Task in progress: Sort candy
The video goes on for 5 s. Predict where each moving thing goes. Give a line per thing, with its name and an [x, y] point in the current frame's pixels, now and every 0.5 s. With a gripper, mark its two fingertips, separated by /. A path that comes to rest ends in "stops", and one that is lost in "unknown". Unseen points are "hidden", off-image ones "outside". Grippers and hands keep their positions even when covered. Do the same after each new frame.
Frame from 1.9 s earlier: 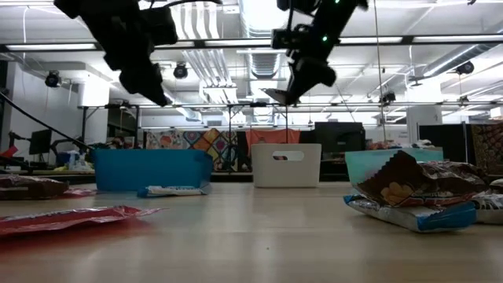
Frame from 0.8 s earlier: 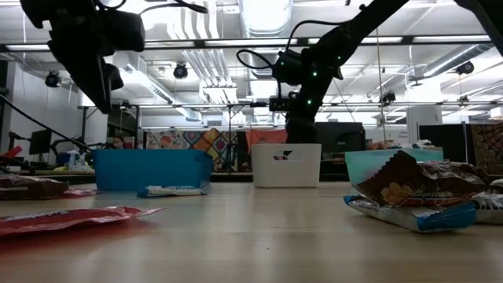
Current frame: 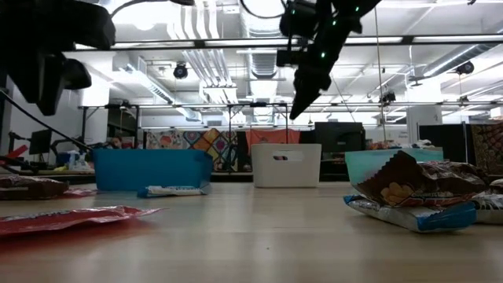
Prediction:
dark brown candy packet: [28, 187] [28, 187] [28, 187] [30, 179] [48, 152] [108, 115] [152, 125] hidden hidden hidden hidden
robot's left gripper: [46, 112]/[33, 103] [17, 156]/outside [14, 188]/outside [12, 191]/outside [18, 159]/[4, 158] [100, 123]/[93, 123] [149, 134]/[145, 135] [148, 165]/[145, 166] [156, 173]/[151, 175] [159, 148]/[156, 149] [182, 108]/[183, 102]
robot's right gripper: [291, 117]/[291, 116] [295, 94]/[294, 94] [296, 91]/[295, 93] [300, 93]/[298, 94] [313, 97]/[311, 98] [340, 99]/[336, 101] [366, 97]/[360, 99] [380, 78]/[374, 82] [387, 71]/[381, 77] stops

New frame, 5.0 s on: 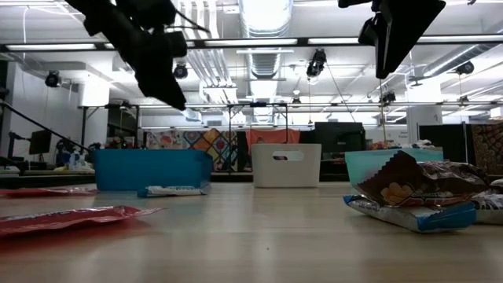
white and blue candy bar: [174, 191] [174, 191] [174, 191] [174, 191] [174, 191] [174, 191] [173, 184] [181, 165] [193, 193] stops
robot's left gripper: [182, 108]/[183, 102] [189, 88]/[185, 80] [165, 112]/[162, 110] [159, 123]/[152, 116] [166, 157]/[160, 159] [162, 186]/[159, 194] [159, 192]/[157, 196] [177, 131]/[174, 131] [179, 106]/[176, 104] [172, 104]/[169, 103] [168, 44]/[165, 41]
robot's right gripper: [389, 72]/[383, 78] [391, 75]/[384, 80] [387, 77]/[380, 81] [384, 81]/[378, 84] [389, 92]/[383, 95] [397, 99]/[391, 102] [395, 100]/[388, 103] [318, 83]/[309, 85] [272, 51]/[268, 53] [226, 107]/[228, 107] [192, 147]/[204, 148]

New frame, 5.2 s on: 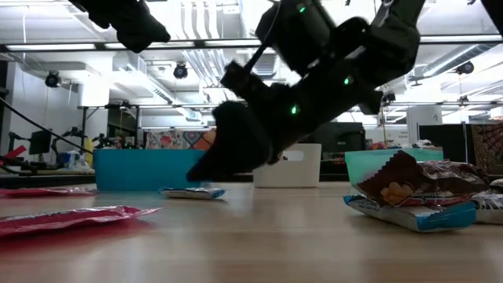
white and blue candy bar: [193, 193] [192, 193] [192, 173] [218, 133] [266, 110] [280, 137] hidden hidden hidden hidden hidden
robot's left gripper: [166, 38]/[163, 34] [168, 52]/[165, 49] [169, 59]/[166, 56] [167, 66]/[164, 64] [156, 69]/[154, 68] [147, 69]/[146, 67] [109, 97]/[109, 94] [114, 95]/[114, 93] [129, 107]/[128, 105] [68, 159]/[65, 157] [41, 184]/[31, 190]
robot's right gripper: [192, 176]/[207, 173] [197, 208]/[208, 203] [198, 200]/[205, 198] [229, 118]/[232, 120] [278, 108]/[280, 109] [287, 146]/[288, 146] [280, 140]/[283, 140] [293, 117]/[296, 120] [335, 91]/[334, 99] [393, 80]/[387, 93] [393, 78]/[385, 94]

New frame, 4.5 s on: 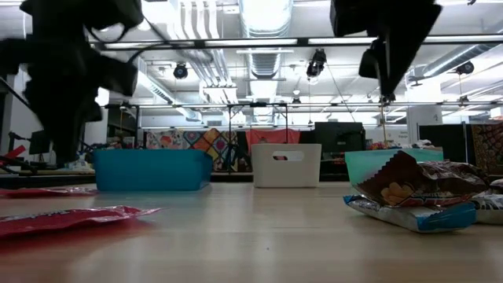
flat pinkish-red candy packet: [44, 193] [44, 193] [59, 193] [95, 194] [111, 195] [112, 195] [112, 195] [112, 195] [112, 194] [136, 166] [161, 138]
robot's left gripper: [68, 159]/[65, 157] [41, 184]/[31, 190] [35, 191]/[29, 195] [74, 168]/[74, 168] [129, 130]/[129, 130] [114, 108]/[114, 108] [114, 63]/[114, 63] [111, 61]/[111, 61] [113, 60]/[113, 60] [112, 69]/[112, 69] [114, 66]/[114, 66]
robot's right gripper: [393, 80]/[387, 93] [393, 78]/[385, 94] [392, 78]/[383, 94] [338, 83]/[326, 95] [246, 89]/[243, 92] [168, 128]/[176, 128] [127, 151]/[147, 151] [128, 155]/[148, 155] [128, 201]/[148, 195] [140, 208]/[144, 206] [148, 185]/[148, 185]

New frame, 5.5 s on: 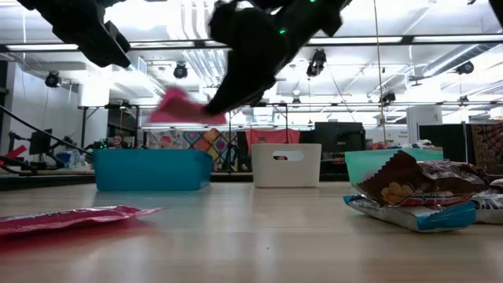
flat pinkish-red candy packet: [186, 109] [293, 107] [371, 125] [386, 142] hidden hidden hidden hidden hidden hidden hidden
robot's left gripper: [126, 64]/[126, 64] [134, 57]/[134, 57] [143, 58]/[143, 58] [145, 55]/[145, 55] [145, 56]/[145, 56] [137, 66]/[137, 66] [15, 94]/[15, 94] outside outside outside outside
robot's right gripper: [210, 114]/[210, 114] [313, 107]/[313, 107] [390, 133]/[390, 133] [399, 144]/[400, 144] [395, 148]/[409, 150] [368, 117]/[382, 122] [363, 103]/[374, 109] [365, 105]/[373, 110] stops

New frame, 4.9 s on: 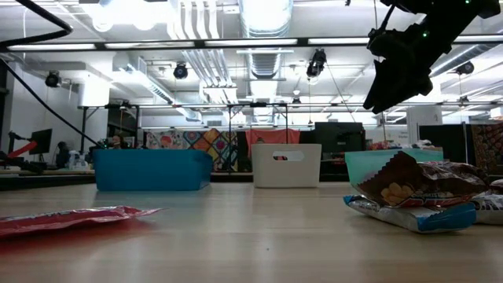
silvery wrapped candy bar: hidden hidden hidden hidden hidden [233, 43] [235, 54] [233, 64] [231, 67] [236, 70] [244, 73]
robot's left gripper: outside outside outside outside [100, 56]/[100, 53] [227, 24]/[227, 23] [241, 60]/[241, 60] [233, 66]/[234, 66] [231, 67]/[232, 67] [230, 68]/[234, 67] [217, 75]/[226, 73]
robot's right gripper: [366, 108]/[373, 113] [366, 108]/[373, 112] [366, 109]/[373, 112] [366, 109]/[372, 112] [337, 73]/[339, 81] [291, 45]/[291, 56] [244, 24]/[249, 35] [231, 40]/[241, 50] [222, 49]/[226, 51] [225, 50]/[227, 51] [246, 68]/[248, 69]

